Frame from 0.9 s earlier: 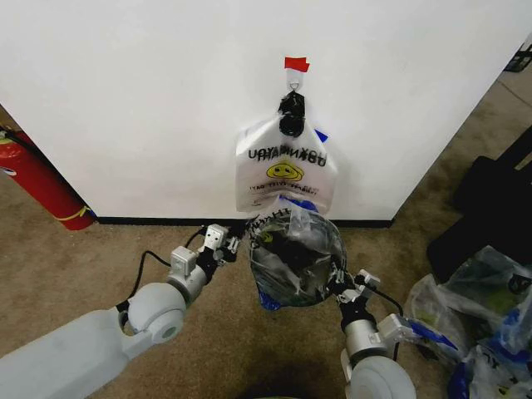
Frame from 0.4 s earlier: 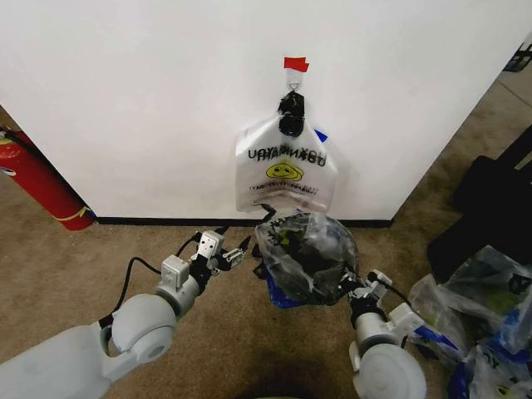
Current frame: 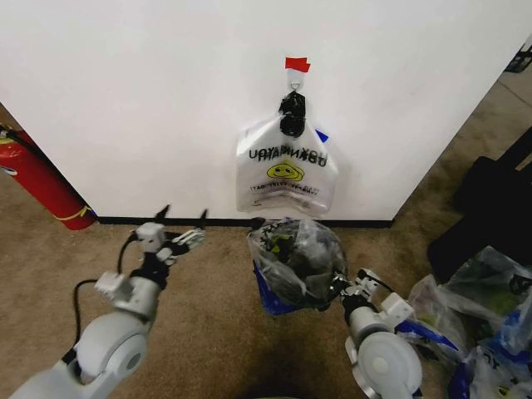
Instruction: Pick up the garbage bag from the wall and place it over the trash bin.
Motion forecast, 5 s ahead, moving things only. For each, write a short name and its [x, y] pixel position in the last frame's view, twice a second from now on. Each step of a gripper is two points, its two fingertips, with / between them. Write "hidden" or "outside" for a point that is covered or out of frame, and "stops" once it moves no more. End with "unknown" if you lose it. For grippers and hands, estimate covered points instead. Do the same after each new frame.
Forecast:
translucent printed garbage bag: [297, 264] [275, 278] [268, 288] [272, 284] stops
small round trash bin: [300, 266] [280, 278] [273, 286] [278, 283] stops
robot's left gripper: [176, 207]/[211, 211] [123, 229]/[160, 227] [133, 239]/[169, 235] [135, 234]/[170, 229] [136, 231]/[170, 226] [139, 221]/[174, 218] [143, 209]/[183, 210] [145, 219]/[185, 220] [141, 220]/[180, 219] [144, 224]/[184, 224] [149, 226]/[188, 225]
robot's right gripper: [338, 268]/[338, 268] [313, 276]/[312, 276] [307, 278]/[304, 276] [316, 282]/[301, 274] [338, 261]/[310, 253] [396, 251]/[353, 247] [420, 248]/[370, 244] [418, 253]/[368, 248] [415, 257]/[367, 251] [409, 257]/[362, 252] [404, 258]/[358, 254]

